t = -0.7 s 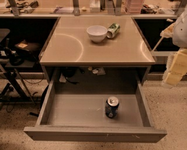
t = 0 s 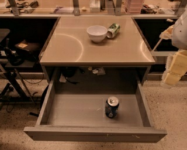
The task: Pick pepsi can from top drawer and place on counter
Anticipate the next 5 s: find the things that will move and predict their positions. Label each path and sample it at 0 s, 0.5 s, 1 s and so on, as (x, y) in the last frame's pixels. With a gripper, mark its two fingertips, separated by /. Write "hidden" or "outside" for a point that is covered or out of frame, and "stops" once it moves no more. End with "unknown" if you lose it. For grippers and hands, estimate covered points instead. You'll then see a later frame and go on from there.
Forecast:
robot gripper: (160, 36)/(165, 86) (139, 61)/(148, 105) (117, 85)/(131, 125) (106, 93)/(121, 134) (114, 87)/(123, 123) (123, 81)/(126, 111) (118, 88)/(121, 117) (117, 92)/(117, 117) (115, 95)/(114, 116) (114, 97)/(112, 114) (113, 99)/(111, 110)

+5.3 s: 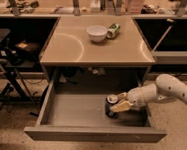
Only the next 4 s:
blue pepsi can: (112, 106) (113, 89) (117, 64) (122, 41) (119, 38) (113, 40) (110, 38) stops
robot gripper: (113, 99)/(110, 109) (116, 82)/(113, 92) (122, 56)/(118, 67) (127, 32)/(123, 43) (122, 31)/(119, 40) (114, 33)/(112, 41) (111, 31)/(109, 39) stops

